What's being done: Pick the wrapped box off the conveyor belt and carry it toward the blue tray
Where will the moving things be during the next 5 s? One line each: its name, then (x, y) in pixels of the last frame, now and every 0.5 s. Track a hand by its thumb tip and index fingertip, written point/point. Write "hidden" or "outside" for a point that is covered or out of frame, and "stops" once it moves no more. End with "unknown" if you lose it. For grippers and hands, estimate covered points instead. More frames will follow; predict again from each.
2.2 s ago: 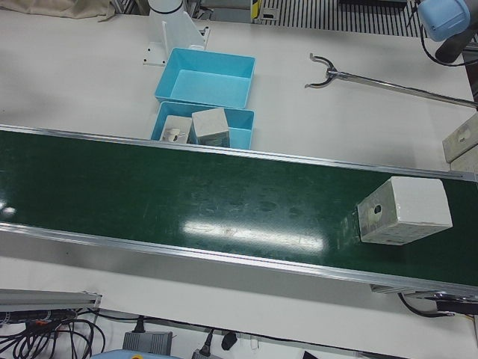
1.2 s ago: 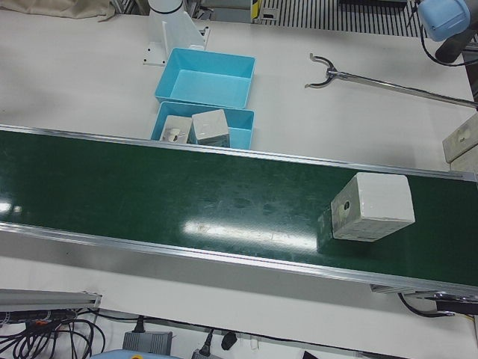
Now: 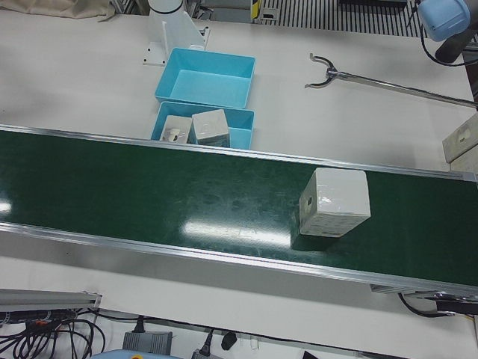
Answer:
white wrapped box: (333, 202) (318, 200) (302, 199) (286, 197) (270, 195) (254, 193) (237, 191) (221, 189) (207, 188) (192, 186) (178, 184)

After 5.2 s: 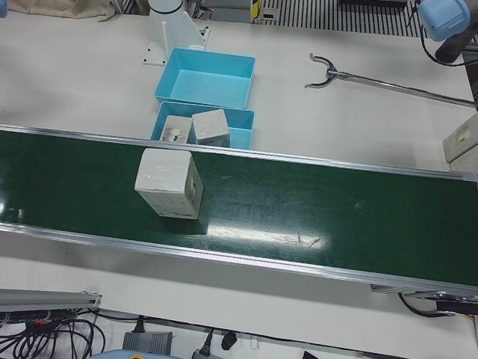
white wrapped box: (170, 183) (156, 182) (142, 180) (127, 179) (113, 177) (98, 175) (83, 173) (70, 172) (56, 170) (43, 168) (32, 167)

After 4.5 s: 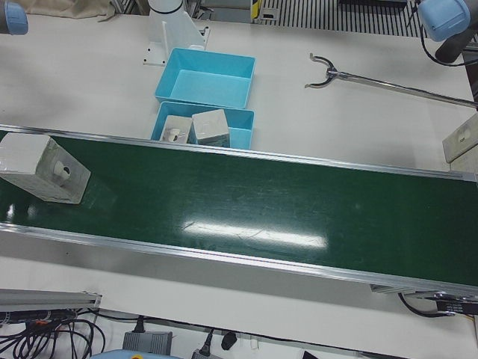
white wrapped box: (42, 168) (31, 166) (20, 165) (10, 165) (6, 165) (3, 164) (2, 164) stops

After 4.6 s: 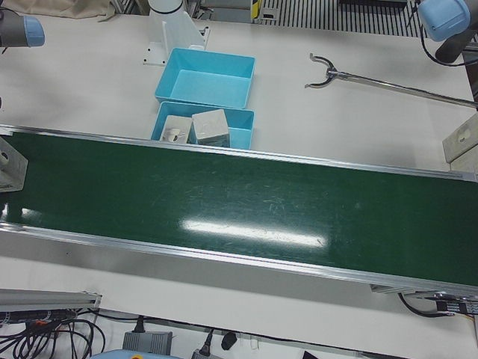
white wrapped box: (1, 161) (2, 160) (2, 160) (2, 160) (2, 159) (3, 158) (8, 153) (13, 148) (39, 139) (106, 123) (173, 107)
five-fingered robot hand: outside outside outside outside outside outside outside outside (44, 111)/(22, 175) (59, 84)/(37, 155) (73, 57)/(53, 134)

